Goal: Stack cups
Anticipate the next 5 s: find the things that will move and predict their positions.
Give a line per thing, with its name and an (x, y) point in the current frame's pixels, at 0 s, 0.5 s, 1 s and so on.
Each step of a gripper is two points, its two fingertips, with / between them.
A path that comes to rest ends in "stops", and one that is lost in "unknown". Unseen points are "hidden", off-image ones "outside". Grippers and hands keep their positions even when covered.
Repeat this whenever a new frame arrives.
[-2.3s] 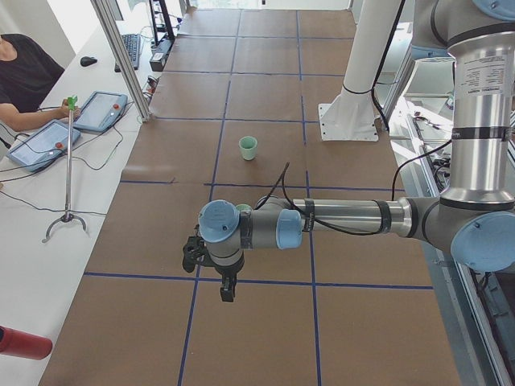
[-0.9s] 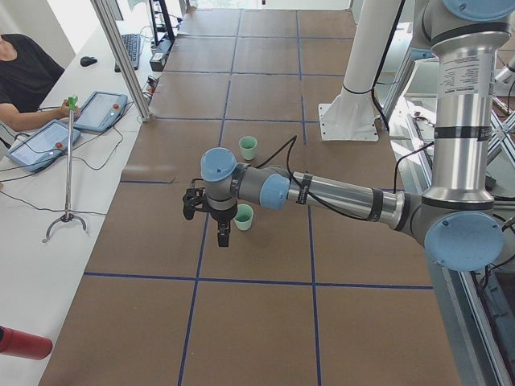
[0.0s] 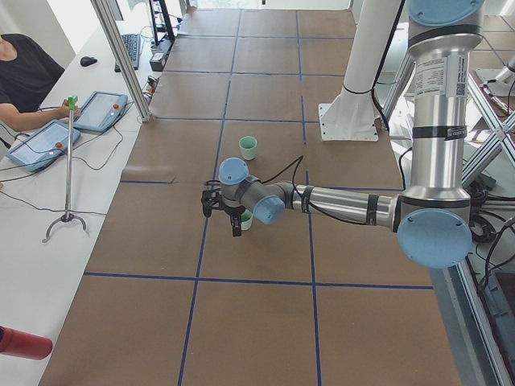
light green cup: (243, 217) (243, 217) (243, 217) (243, 217) (244, 214) (244, 198) (241, 170) (237, 142) (238, 130) (242, 133) (245, 138)
robot's left gripper: (237, 234)/(235, 212) (239, 234)/(238, 212) (243, 235)/(242, 214) (247, 235)/(246, 215) (247, 227)/(247, 223) (250, 207)/(250, 207) (241, 176)/(241, 175) (238, 143)/(238, 142) (242, 135)/(241, 134) (246, 138)/(246, 137) (250, 140)/(249, 140)

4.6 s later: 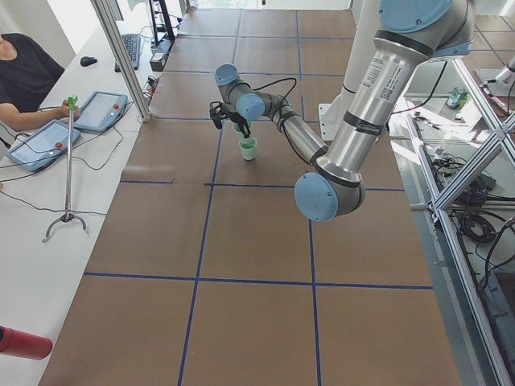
light green cup: (243, 133) (245, 138) (247, 143) stops
robot's left gripper: (247, 138)/(247, 137) (250, 141)/(249, 140) (251, 144)/(249, 139) (241, 143)/(237, 126) (210, 161)/(214, 141) (202, 228)/(213, 204) (227, 300)/(235, 270) (232, 309)/(236, 277) (230, 298)/(231, 266) (229, 294)/(231, 263) (228, 293)/(230, 262)

